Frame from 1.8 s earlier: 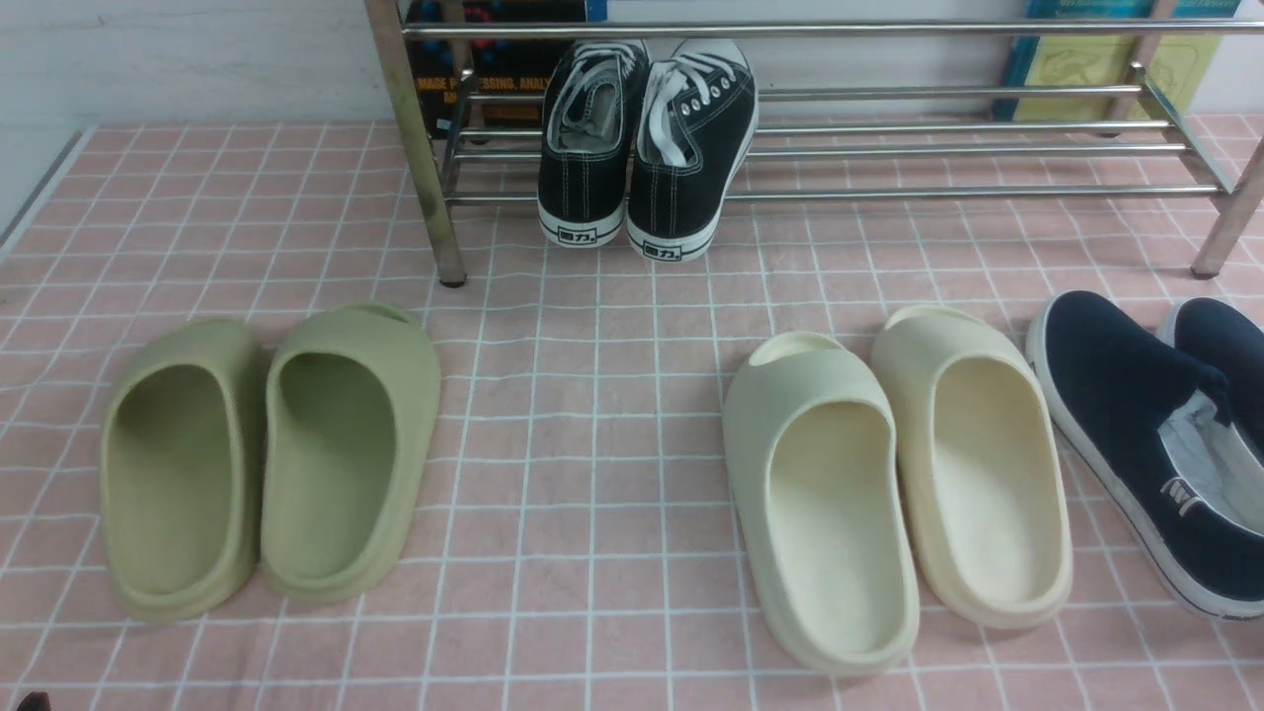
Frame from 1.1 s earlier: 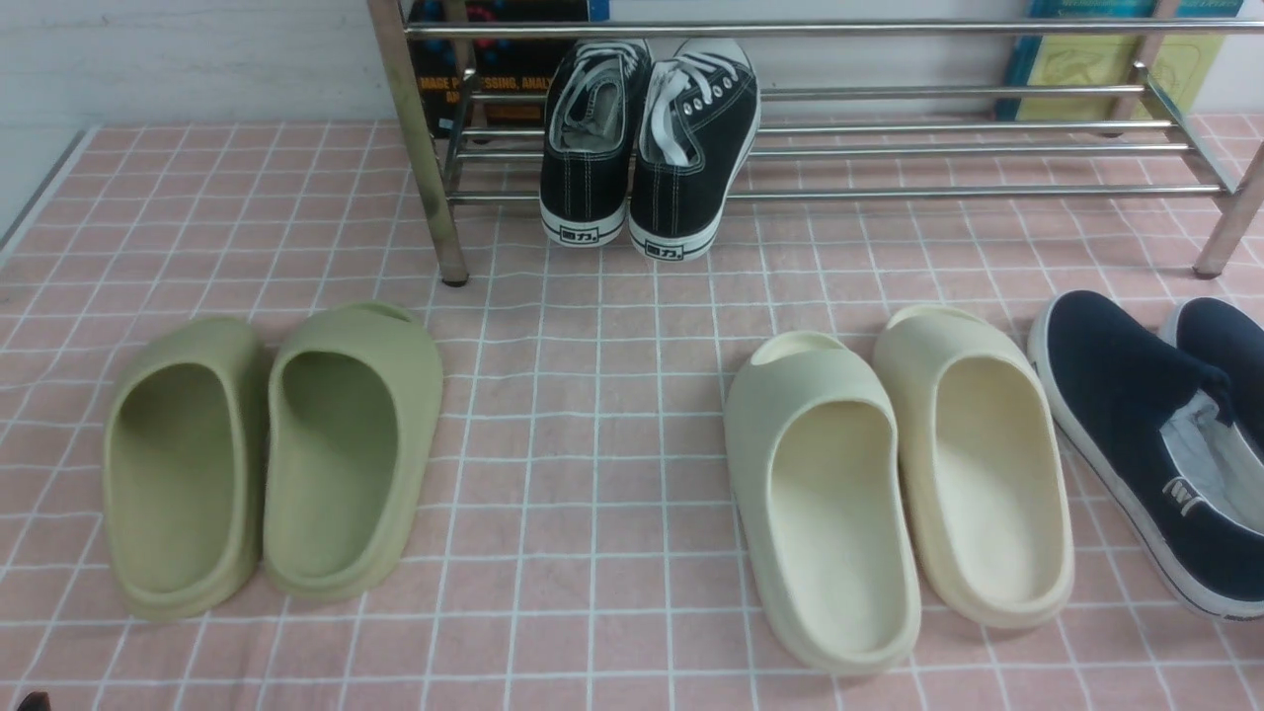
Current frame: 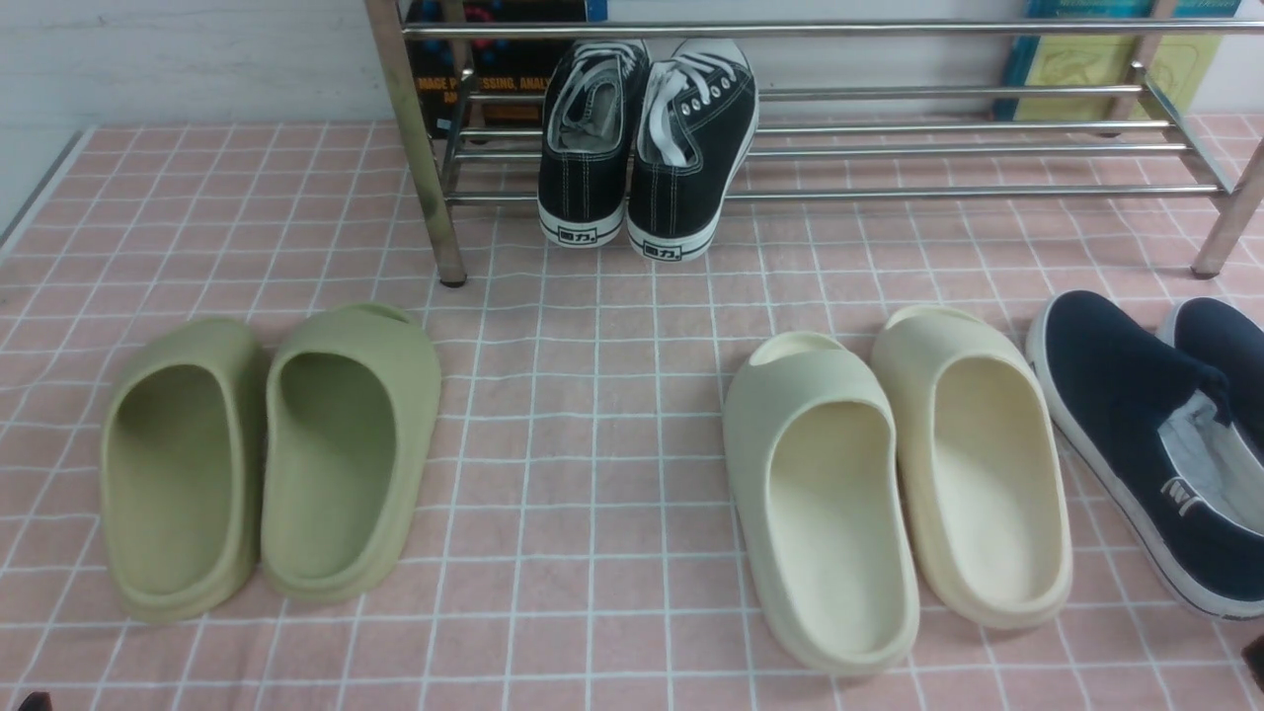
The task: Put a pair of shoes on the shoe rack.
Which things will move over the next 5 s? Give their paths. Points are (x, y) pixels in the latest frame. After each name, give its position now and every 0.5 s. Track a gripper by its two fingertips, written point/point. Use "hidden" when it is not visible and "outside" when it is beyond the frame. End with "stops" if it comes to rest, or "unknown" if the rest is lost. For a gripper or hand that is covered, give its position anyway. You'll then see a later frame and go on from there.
navy canvas shoe: (1173, 450) (1173, 450) (1173, 450) (1173, 450) (1176, 429) (1123, 305) (1021, 170) (988, 122) (975, 128) (968, 138) (968, 138)
robot's right gripper: outside outside outside (1178, 503)/(1247, 485) (1167, 512)/(1172, 511) (1114, 325)/(1120, 323) (998, 208)/(1003, 207) (959, 141)/(965, 139) (959, 141)/(1015, 127) (1154, 228)/(1229, 214) outside

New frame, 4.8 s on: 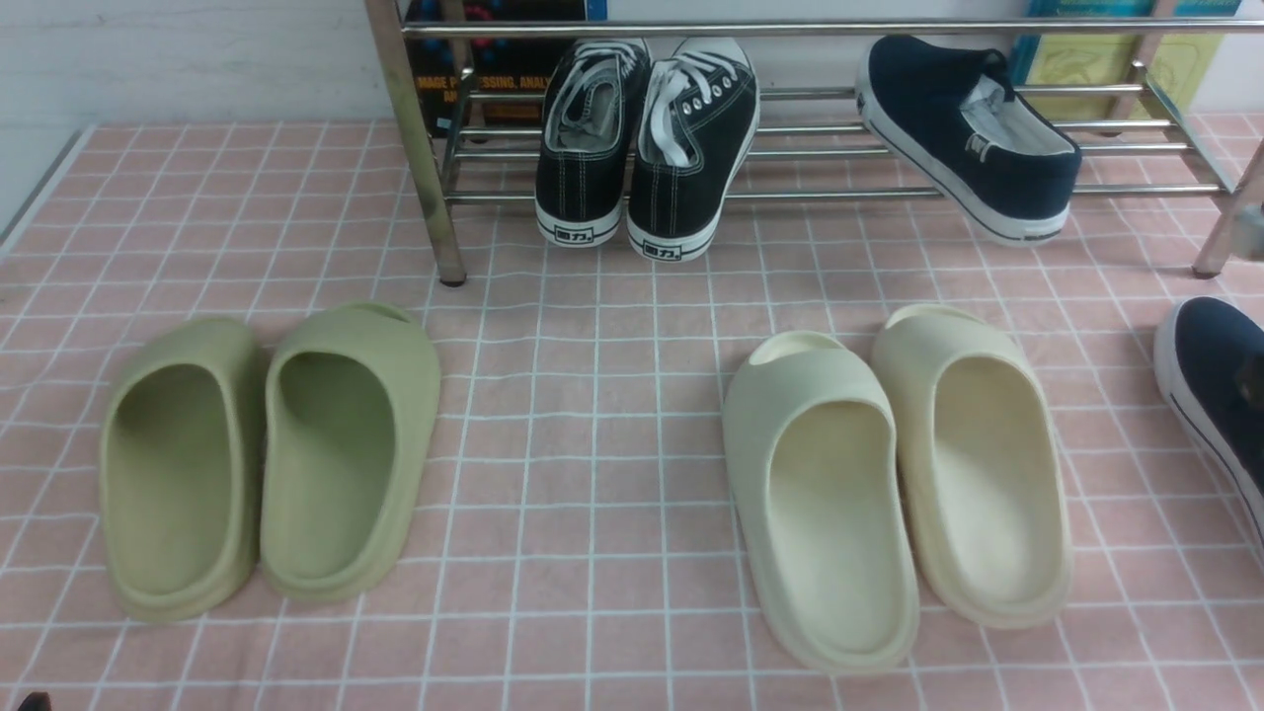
navy canvas shoe: (968, 138) (968, 138) (968, 138) (968, 138) (957, 140) (947, 141) stops
navy canvas shoe: (1240, 415) (1240, 415) (1250, 355) (1221, 241) (1161, 203) (1102, 165) (1062, 139) stops
robot's right gripper: outside (1262, 525)/outside outside (1249, 303)/(1253, 303) (1156, 235)/(1160, 234) (1056, 184)/(1059, 183) (1040, 159)/(1044, 157) (1027, 161)/(1032, 159) (1036, 165)/(1042, 164) (1041, 154)/(1048, 153) (1022, 136)/(1071, 127)

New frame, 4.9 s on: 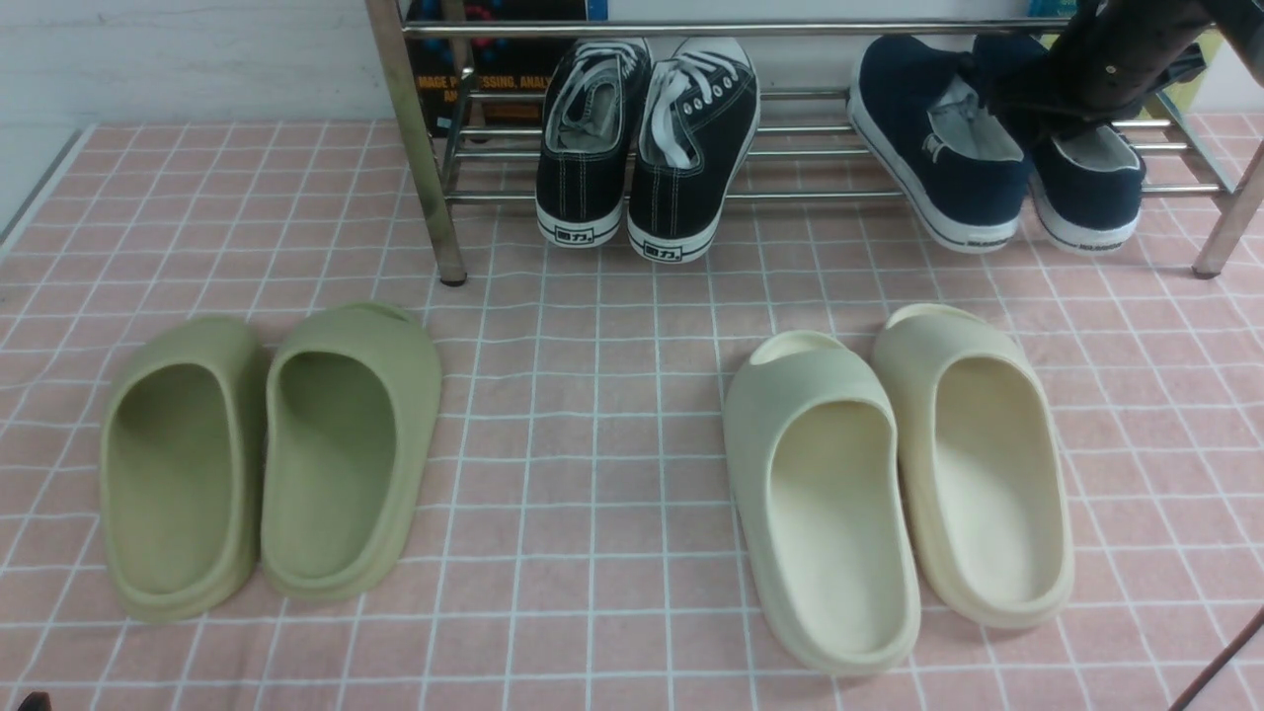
robot's right gripper: (1025, 137)/(1057, 131) (1082, 82)/(1131, 71) outside outside outside outside outside outside stops

